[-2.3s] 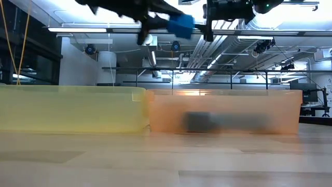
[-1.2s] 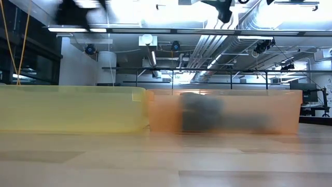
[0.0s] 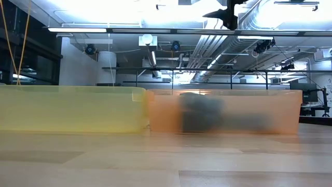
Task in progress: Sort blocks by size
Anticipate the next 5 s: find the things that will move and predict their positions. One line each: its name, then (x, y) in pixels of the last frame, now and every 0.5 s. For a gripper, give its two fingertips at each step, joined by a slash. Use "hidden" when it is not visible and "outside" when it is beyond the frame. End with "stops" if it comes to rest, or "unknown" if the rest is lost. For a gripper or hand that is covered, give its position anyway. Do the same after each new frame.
large blue block: (201, 105) (201, 105) (201, 105) (201, 105) (201, 105) (205, 108) (218, 120) (220, 122) stops
large blue block: (197, 122) (197, 122) (197, 122) (197, 122) (197, 122) (194, 121) (183, 121) stops
large blue block: hidden hidden hidden (93, 30) (150, 42) (205, 66) (201, 110) stops
robot's left gripper: outside outside outside (73, 29)/(76, 24) (185, 31)/(188, 26) (199, 32)/(206, 20) (123, 52)/(134, 51) (74, 85)/(86, 86) (75, 100)/(87, 101) (73, 105)/(85, 107) (79, 105)/(80, 105)
robot's right gripper: outside/(202, 16) outside/(202, 16) outside/(202, 17) outside/(202, 20) (196, 8)/(204, 27) (197, 10)/(204, 28) (198, 13)/(206, 31) stops

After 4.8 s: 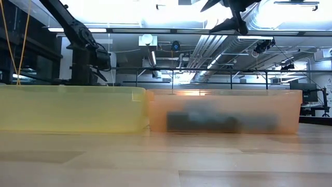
large blue block: hidden (93, 86) (152, 47) (201, 70) (211, 98) (218, 94) stops
robot's left gripper: (76, 106)/(82, 107) (93, 81)/(94, 81) (148, 44)/(150, 42) (203, 52)/(206, 47) (184, 59)/(194, 45) (135, 33)/(142, 17) (129, 34)/(135, 18) stops
robot's right gripper: (200, 14)/(209, 32) (199, 10)/(207, 29) outside/(200, 15) outside outside outside/(265, 24) outside outside outside outside outside

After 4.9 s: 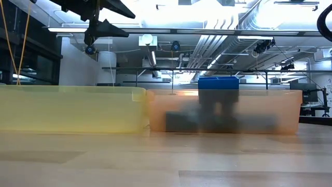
large blue block: hidden hidden hidden hidden hidden hidden (268, 45) (233, 96) (234, 103) (234, 110) (234, 110)
robot's left gripper: (130, 35)/(135, 18) (130, 35)/(135, 18) (130, 35)/(135, 19) (129, 35)/(135, 19) (130, 35)/(135, 19) (130, 35)/(135, 18) (130, 35)/(135, 18) (130, 32)/(134, 12) (119, 43)/(126, 36) (87, 91)/(96, 93) (93, 103)/(104, 104)
robot's right gripper: outside outside outside outside outside outside (275, 32)/(281, 43) (244, 59)/(252, 67) (229, 36)/(238, 44) (223, 11)/(232, 22) (228, 23)/(239, 32)

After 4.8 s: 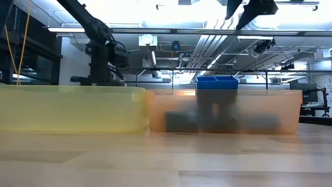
small blue block: hidden hidden hidden hidden hidden hidden (100, 47) (64, 115) (66, 119) stops
robot's left gripper: (92, 103)/(102, 105) (90, 103)/(101, 104) (89, 110)/(100, 111) (88, 116)/(99, 117) (90, 118)/(98, 119) (117, 111)/(123, 110) (105, 55)/(108, 50) (76, 79)/(82, 72) outside/(10, 53) outside outside
robot's right gripper: (228, 21)/(238, 30) (228, 23)/(238, 32) (228, 24)/(237, 32) (227, 24)/(237, 32) (227, 24)/(237, 32) (225, 24)/(235, 32) (224, 24)/(234, 32) (222, 22)/(231, 31) (222, 22)/(232, 31) (221, 25)/(230, 34) (221, 26)/(230, 35)

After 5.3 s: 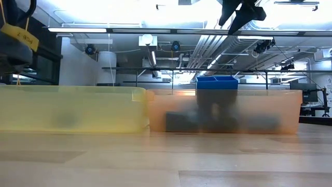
small blue block: (66, 119) (66, 119) (63, 119) (52, 120) (40, 121) (33, 122) stops
small green block: hidden (16, 37) (81, 59) (100, 81) (120, 102) (132, 115) stops
small red block: hidden hidden hidden hidden hidden hidden hidden (67, 45) (82, 118) (87, 118) (88, 118)
robot's left gripper: outside (17, 11)/outside (76, 69)/(84, 61) (2, 32)/outside outside outside outside (64, 41)/(65, 39) (66, 59)/(66, 49) outside outside

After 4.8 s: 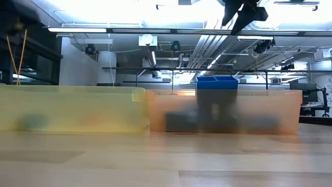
small red block: (88, 118) (88, 118) (88, 118) (88, 118) (88, 118) (88, 118) (88, 118) (88, 118) (88, 118) (98, 121) (105, 123)
small red block: hidden hidden hidden (37, 57) (81, 116) stops
small green block: hidden hidden hidden hidden hidden hidden hidden hidden (82, 33) (107, 83) (124, 117)
robot's left gripper: outside outside outside (81, 32)/(76, 28) (78, 50)/(79, 40) outside outside outside (71, 26)/(76, 19) (81, 54)/(90, 39) outside

